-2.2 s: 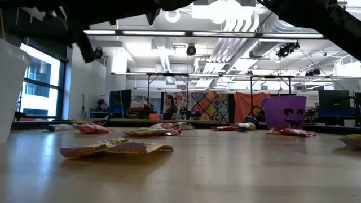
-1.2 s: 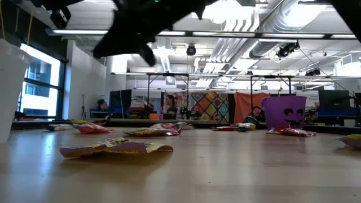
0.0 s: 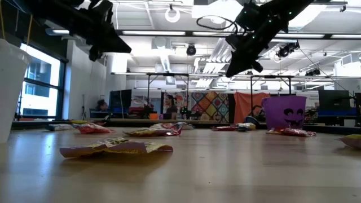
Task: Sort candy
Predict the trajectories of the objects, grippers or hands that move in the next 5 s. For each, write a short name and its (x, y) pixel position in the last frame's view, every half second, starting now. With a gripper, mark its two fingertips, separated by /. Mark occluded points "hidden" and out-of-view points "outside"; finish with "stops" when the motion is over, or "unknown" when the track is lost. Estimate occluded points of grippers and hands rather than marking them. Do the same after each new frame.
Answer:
orange and white candy packet: (246, 126) (246, 126) (246, 126) (246, 126) (245, 126) (245, 126) (241, 117) (248, 89) (276, 79) hidden hidden
robot's right gripper: (226, 77)/(227, 77) (227, 102)/(234, 104) (237, 120)/(245, 118) (240, 120)/(244, 119) (233, 115)/(241, 114) (235, 128)/(243, 126) (235, 120)/(235, 120) (246, 73)/(246, 73) (277, 85)/(278, 85) (277, 99)/(277, 99) (274, 103)/(278, 103)

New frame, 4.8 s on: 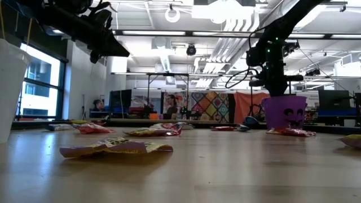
red candy packet: (97, 125) (97, 125) (97, 125) (97, 125) (97, 125) (104, 114) (139, 62) (174, 11) hidden hidden hidden
robot's left gripper: (129, 55)/(129, 55) (132, 50)/(132, 50) (137, 68)/(137, 68) (107, 106)/(109, 107) (93, 122)/(96, 126) (95, 125)/(96, 125) (137, 81)/(137, 81) (172, 8)/(172, 8) outside outside outside
robot's right gripper: (277, 105)/(278, 104) (268, 90)/(275, 89) (255, 60)/(256, 60) (252, 43)/(252, 43) (251, 42)/(251, 42) (248, 39)/(248, 39) (238, 30)/(238, 30) (219, 1)/(219, 2) outside outside outside

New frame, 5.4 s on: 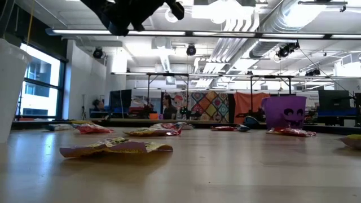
yellow candy packet: (279, 131) (279, 131) (279, 131) (279, 131) (279, 131) (279, 131) (279, 131) (279, 131) (279, 131) (279, 131) (275, 124)
robot's left gripper: outside outside (187, 6)/(185, 0) (187, 6)/(185, 1) (188, 6)/(185, 1) (188, 6)/(185, 1) (187, 13)/(185, 8) (190, 46)/(190, 46) (179, 65)/(179, 65) (176, 75)/(176, 75) (174, 80)/(174, 80)
robot's right gripper: outside outside outside outside outside outside outside (331, 8)/(332, 10) (275, 86)/(279, 88) (272, 126)/(283, 127) (276, 131)/(280, 131)

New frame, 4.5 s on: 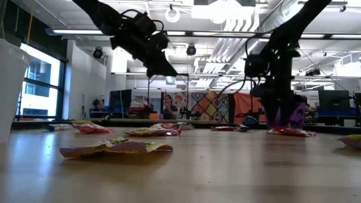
yellow candy packet: (279, 131) (275, 124) (262, 99) (274, 92) hidden hidden hidden hidden hidden hidden hidden
robot's left gripper: (176, 75)/(176, 75) (174, 80)/(174, 80) (168, 78)/(168, 78) (167, 78)/(167, 78) (165, 81)/(165, 81) (156, 96)/(156, 96) (153, 116)/(156, 115) (151, 127)/(154, 127) (155, 111)/(155, 111) (157, 87)/(158, 87) (152, 123)/(157, 122)
robot's right gripper: (272, 126)/(283, 127) (276, 131)/(280, 131) (257, 88)/(258, 88) (277, 82)/(277, 82) (277, 102)/(278, 102) (268, 76)/(278, 74) (255, 34)/(266, 35) (250, 25)/(260, 28) (245, 26)/(254, 29) (217, 21)/(221, 27) (210, 19)/(214, 26)

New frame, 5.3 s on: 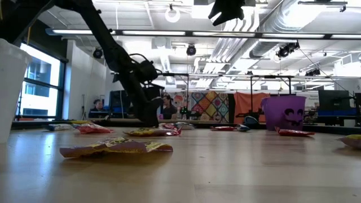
yellow candy packet: (159, 126) (158, 127) (157, 127) (155, 127) (152, 125) (156, 113) (171, 60) (183, 19) (187, 12) (202, 18) (235, 44)
robot's left gripper: (152, 126)/(157, 126) (154, 127)/(154, 127) (154, 100)/(154, 100) (151, 126)/(155, 125) (146, 129)/(149, 130) (156, 114)/(156, 114) (175, 37)/(175, 37) (177, 12)/(177, 12) (180, 3)/(180, 3) (183, 6)/(182, 3) (180, 16)/(178, 12)
robot's right gripper: (208, 18)/(213, 25) (208, 18)/(213, 25) (208, 18)/(213, 25) (208, 18)/(213, 25) (208, 18)/(213, 25) (209, 19)/(213, 25) (201, 15)/(203, 25) (191, 2)/(190, 14) (187, 6)/(187, 11) (190, 9)/(190, 9) (229, 31)/(229, 32)

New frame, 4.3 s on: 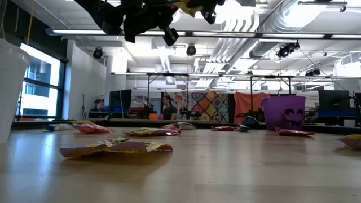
yellow candy packet: (189, 7) (221, 34) (254, 60) (283, 89) hidden hidden hidden hidden hidden hidden hidden
robot's left gripper: (183, 3)/(182, 2) (180, 14)/(178, 8) (181, 21)/(180, 19) (181, 38)/(181, 38) (180, 44)/(180, 44) (179, 44)/(179, 44) (170, 68)/(170, 68) (148, 64)/(148, 64) (133, 55)/(133, 55) stops
robot's right gripper: (187, 7)/(187, 9) (204, 12)/(204, 12) (261, 51)/(261, 51) (284, 88)/(285, 88) (281, 99)/(282, 99) (276, 93)/(285, 91) (229, 69)/(231, 69) (195, 80)/(200, 83) (191, 108)/(192, 109) (188, 122)/(189, 123) (189, 126)/(189, 126)

